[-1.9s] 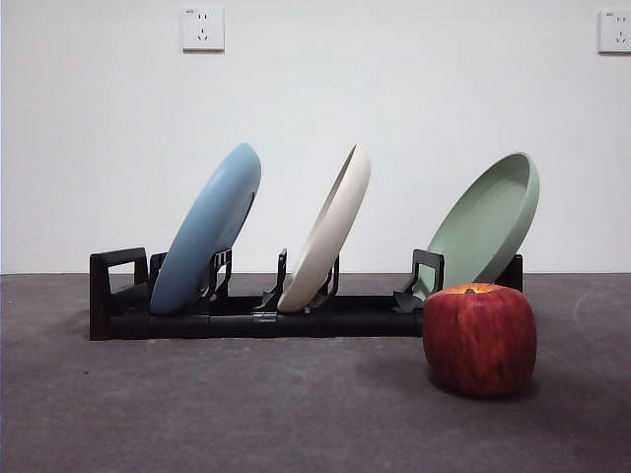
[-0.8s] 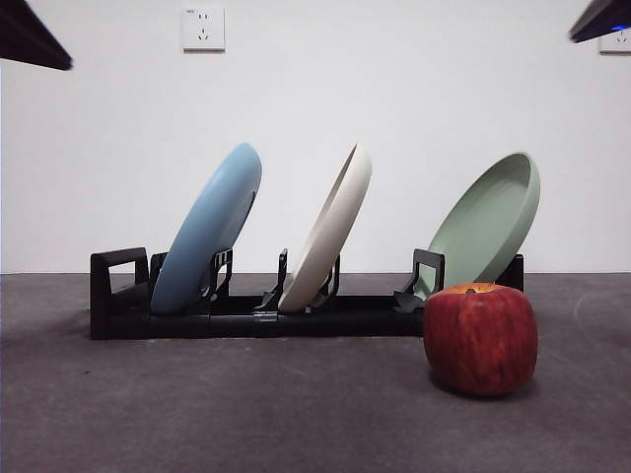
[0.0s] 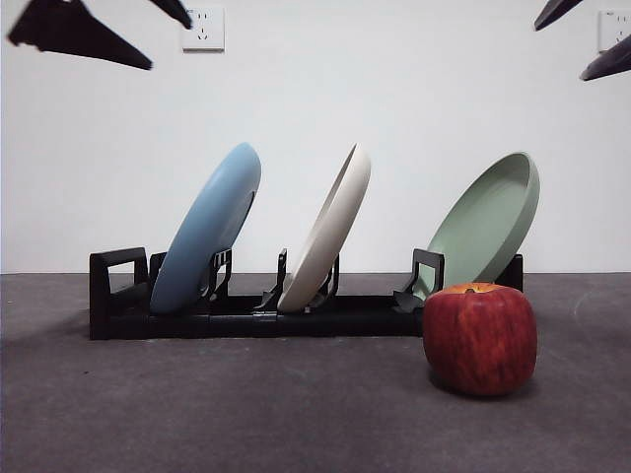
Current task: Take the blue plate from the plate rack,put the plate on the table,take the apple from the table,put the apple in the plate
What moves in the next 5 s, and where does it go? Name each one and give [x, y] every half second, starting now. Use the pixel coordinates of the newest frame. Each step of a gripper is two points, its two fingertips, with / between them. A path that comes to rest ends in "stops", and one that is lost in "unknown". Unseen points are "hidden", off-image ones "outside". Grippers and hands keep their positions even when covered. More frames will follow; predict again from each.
blue plate: [206, 229] [206, 229] [208, 204] [216, 82] [129, 2] [169, 145] [211, 343] [210, 387] stops
red apple: [480, 339] [480, 339] [480, 339] [480, 339] [480, 339] [480, 339] [480, 339] [480, 339] [480, 339] [492, 337] [423, 241]
left gripper: [151, 67]/[190, 26] [207, 136]/[248, 107] [218, 147]/[265, 139] [211, 9]/[253, 16] outside [242, 84]/[259, 108] [292, 346]/[303, 374] [299, 183]/[388, 221] outside outside outside
right gripper: [536, 29]/[582, 79] [536, 29]/[582, 79] [537, 30]/[583, 80] [543, 38]/[591, 84] [541, 38]/[589, 84] [541, 39]/[590, 84] [547, 45]/[596, 91] [521, 39]/[586, 107] [439, 190]/[537, 211] [446, 332]/[542, 315] [362, 282]/[463, 261]

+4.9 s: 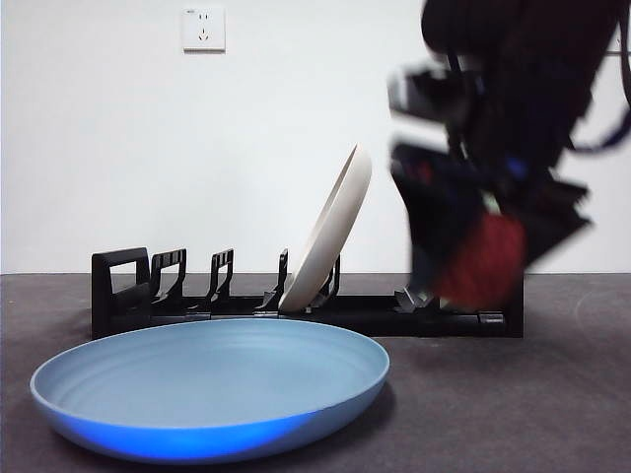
red apple: [473, 256] [232, 185] [231, 274] [227, 343] [219, 342] stops
right gripper: [416, 299]/[515, 270] [156, 220]/[266, 229] [162, 319]/[275, 313] [162, 367]/[280, 351] [149, 292]/[276, 281] outside outside outside [460, 121]/[465, 129] [462, 127]/[468, 136] [462, 127]/[468, 136]

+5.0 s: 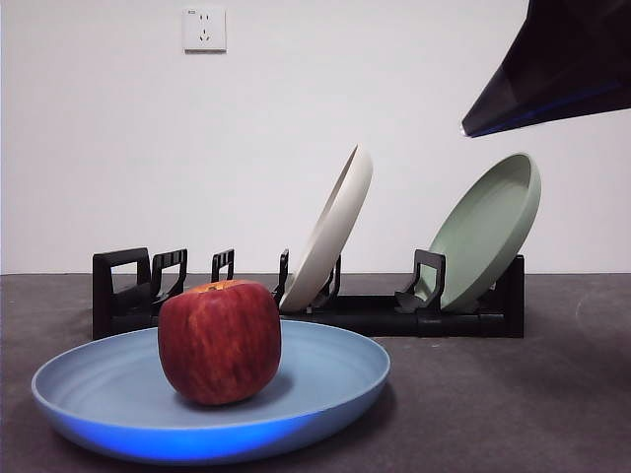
right gripper: [462, 127]/[468, 136] [462, 127]/[468, 136] [467, 126]/[473, 135] [579, 101]/[583, 108] outside outside outside outside outside outside outside

